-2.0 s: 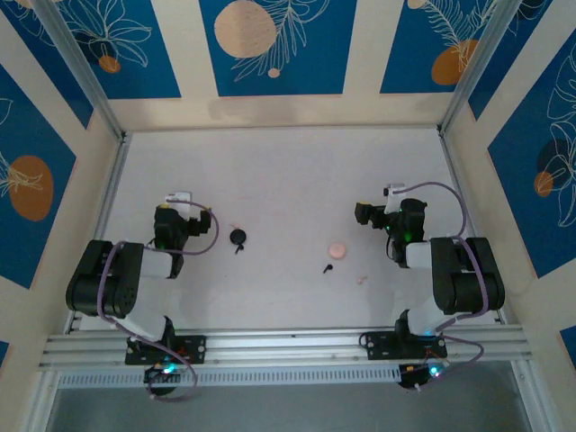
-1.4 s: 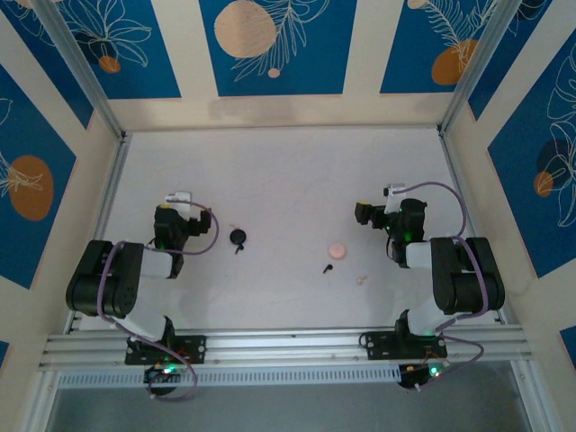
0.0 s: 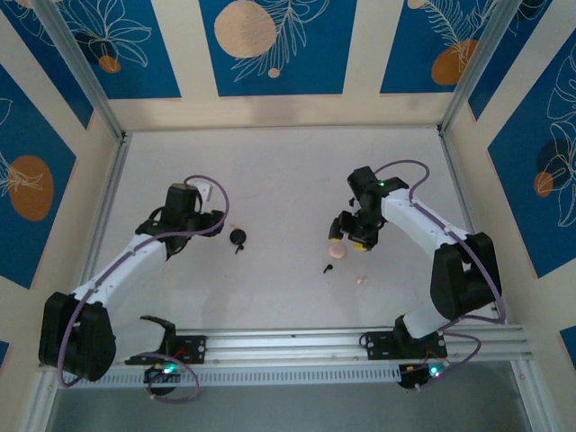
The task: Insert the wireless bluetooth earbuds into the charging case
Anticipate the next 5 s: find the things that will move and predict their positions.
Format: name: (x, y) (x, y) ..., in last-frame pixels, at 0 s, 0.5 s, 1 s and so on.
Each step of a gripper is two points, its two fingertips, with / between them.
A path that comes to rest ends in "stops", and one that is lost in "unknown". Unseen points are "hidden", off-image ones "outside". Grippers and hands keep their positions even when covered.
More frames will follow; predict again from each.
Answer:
pink round charging case: (337, 251) (337, 251) (337, 251) (330, 247) (297, 224) (273, 222) (263, 224) (260, 223) (260, 223) (263, 213) (268, 200)
robot's left gripper: (197, 213)/(219, 216) (195, 218)/(218, 221) (196, 218)/(218, 221) (199, 222)/(221, 225) (233, 208)/(246, 211) (245, 215)/(254, 216) (250, 222)/(258, 224) (252, 224)/(259, 225) (255, 225)/(260, 225) (259, 217)/(262, 218) (268, 204)/(269, 206)
robot's right gripper: (335, 240)/(354, 246) (331, 247)/(350, 251) (327, 251)/(347, 254) (329, 250)/(342, 252) (293, 225)/(304, 218) (267, 229)/(275, 217) (261, 231)/(268, 218) (258, 230)/(264, 216) (256, 230)/(262, 216) (265, 225)/(278, 205) (300, 196)/(308, 186)

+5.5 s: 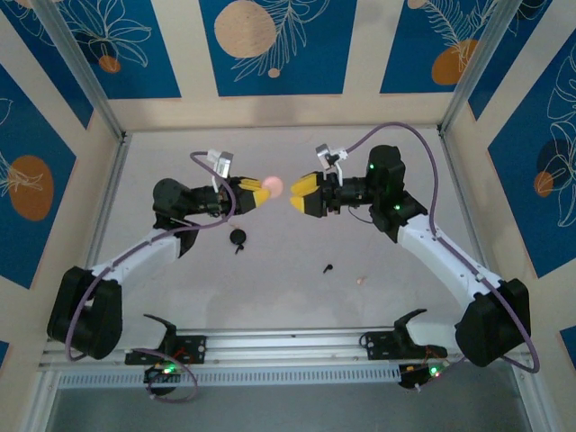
pink round charging case: (272, 187) (271, 188) (273, 190) (280, 196) (281, 209) (269, 237) (262, 240) stops
robot's left gripper: (270, 191)/(269, 193) (270, 192)/(269, 194) (268, 192)/(267, 195) (261, 196)/(262, 212) (249, 221)/(253, 238) (258, 234)/(260, 251) (259, 239)/(261, 253) (260, 240)/(262, 251) (260, 240)/(261, 247) stops
robot's right gripper: (290, 201)/(290, 190) (281, 191)/(279, 181) (275, 189)/(274, 187) (283, 196)/(283, 192) (287, 208)/(287, 204) (273, 240)/(272, 236) (268, 242)/(267, 237) (266, 241)/(264, 236) (265, 241)/(264, 236) (266, 239)/(264, 226) (273, 220)/(272, 207)

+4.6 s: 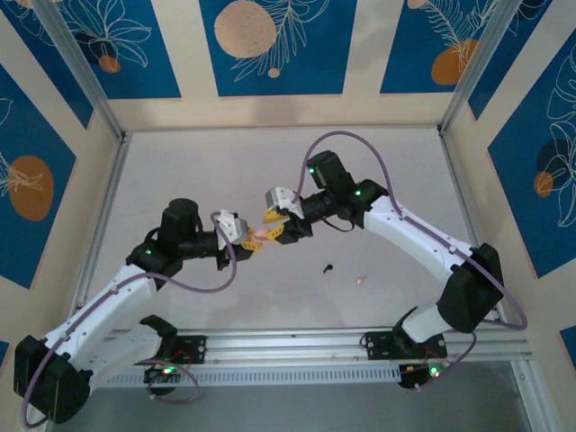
pink earbud: (362, 280) (362, 280) (362, 280) (362, 280) (360, 279) (355, 275) (347, 266) stops
robot's right gripper: (268, 236)/(265, 222) (274, 218)/(274, 205) (320, 223)/(328, 224) (356, 282)/(368, 288) (354, 276)/(364, 283) (348, 266)/(356, 273) (342, 241)/(351, 247) (336, 245)/(347, 249) (337, 254)/(349, 257) (338, 264)/(350, 267) (341, 255)/(353, 256)

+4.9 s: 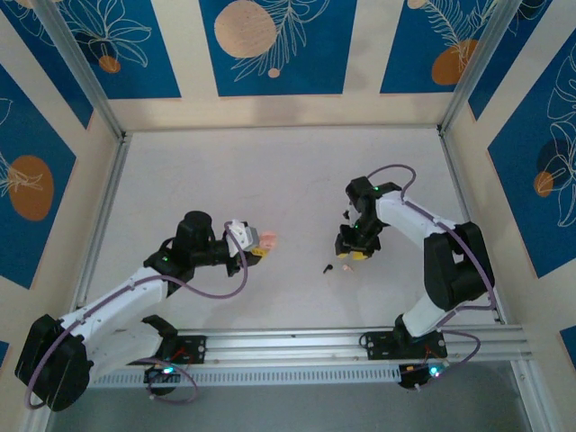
pink round charging case: (267, 241) (267, 242) (266, 242) (266, 242) (266, 242) (266, 242) (266, 242) (270, 244) (279, 246) (287, 242) (291, 236)
robot's left gripper: (266, 247)/(267, 251) (266, 247)/(267, 251) (265, 247)/(266, 252) (265, 248)/(266, 252) (265, 247)/(266, 252) (265, 248)/(266, 252) (265, 248)/(266, 252) (265, 248)/(266, 252) (276, 248)/(277, 253) (287, 247)/(288, 251) (291, 239)/(293, 243)
robot's right gripper: (341, 256)/(353, 257) (342, 268)/(354, 267) (344, 267)/(353, 266) (342, 268)/(351, 268) (338, 267)/(350, 269) (341, 267)/(351, 268) (340, 269)/(349, 269) (342, 268)/(347, 268) (336, 258)/(342, 258) (325, 241)/(330, 242) (313, 229)/(317, 228)

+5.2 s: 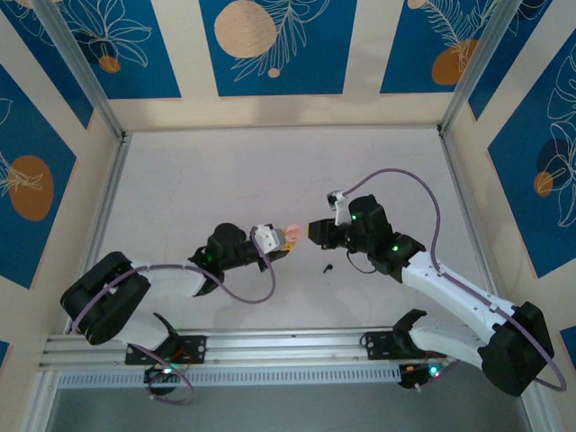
robot's right gripper: (307, 227)/(311, 226) (300, 228)/(304, 227) (299, 227)/(303, 226) (297, 228)/(301, 226) (292, 232)/(299, 229) (288, 232)/(300, 226) (297, 226)/(309, 222) (299, 232)/(308, 231) (293, 233)/(299, 233) (290, 231)/(295, 231) (291, 229)/(296, 230)

